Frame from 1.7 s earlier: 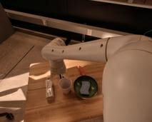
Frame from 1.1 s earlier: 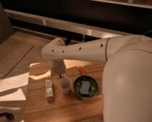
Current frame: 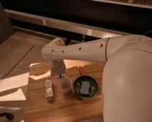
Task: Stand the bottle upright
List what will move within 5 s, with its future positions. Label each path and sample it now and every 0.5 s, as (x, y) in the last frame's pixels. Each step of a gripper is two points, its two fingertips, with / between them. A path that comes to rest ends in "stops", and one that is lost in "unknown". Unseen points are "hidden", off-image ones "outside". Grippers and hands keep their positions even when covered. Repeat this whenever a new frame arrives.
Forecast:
robot's right gripper: (53, 80)/(68, 78) (47, 73)/(61, 68) (45, 71)/(59, 66) (47, 68)/(60, 65) (45, 72)/(58, 70) (43, 79)/(56, 76) (43, 79)/(55, 76) (42, 80)/(54, 76) (42, 82)/(55, 79) (44, 83)/(56, 80) (44, 83)/(54, 80)

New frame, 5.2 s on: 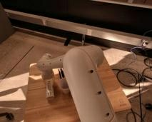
clear plastic bottle: (50, 88) (49, 87) (48, 85) (48, 83) (48, 80) (49, 78) (50, 76) (50, 72) (47, 68) (44, 67) (44, 66)
robot's right gripper: (46, 83)/(52, 81) (48, 82)/(49, 82) (47, 78)/(48, 78) (47, 76)/(48, 76) (47, 74)/(48, 73) (45, 72)/(46, 71) (47, 71)/(48, 70) (46, 66)/(47, 66) (42, 62)/(43, 62) (40, 61)/(41, 61) (40, 62)/(40, 61)

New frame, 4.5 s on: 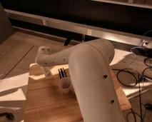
clear plastic bottle: (44, 67) (44, 66) (43, 65) (43, 65) (42, 65) (39, 64) (37, 64) (34, 63) (33, 63) (33, 63) (33, 64)
robot's right gripper: (40, 61)/(41, 61) (40, 62)/(40, 61) (39, 59)/(40, 58) (37, 58)/(38, 58) (35, 60)/(36, 59) (32, 60)/(33, 59) (29, 59)/(30, 58) (26, 59)/(26, 58) (26, 55)/(27, 54) (27, 58)/(27, 57) (26, 59)/(26, 58)

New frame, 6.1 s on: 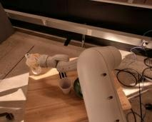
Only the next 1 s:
clear plastic bottle: (33, 65) (34, 65) (36, 65)
robot's right gripper: (27, 60)/(28, 59) (28, 60)/(28, 59) (32, 60)/(33, 59)

